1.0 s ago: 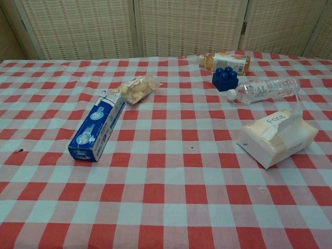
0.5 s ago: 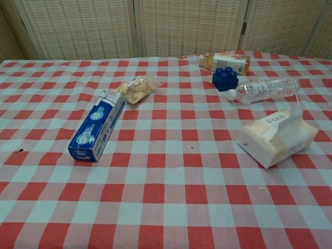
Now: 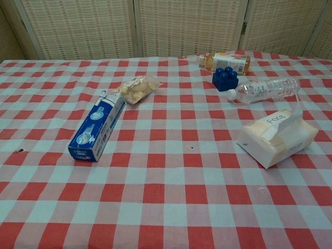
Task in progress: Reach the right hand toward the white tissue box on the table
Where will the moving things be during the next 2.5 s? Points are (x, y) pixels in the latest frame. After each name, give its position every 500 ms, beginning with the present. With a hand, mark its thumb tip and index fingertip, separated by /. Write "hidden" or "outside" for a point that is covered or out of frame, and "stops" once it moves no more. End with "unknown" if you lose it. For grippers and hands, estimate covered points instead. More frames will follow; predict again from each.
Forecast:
white tissue sheet: (285, 121) (285, 121) (286, 121) (296, 105) hidden hidden
black robot hand: outside (313, 124)/(293, 80) (300, 108)/(298, 105) (315, 84)/(313, 79) outside outside

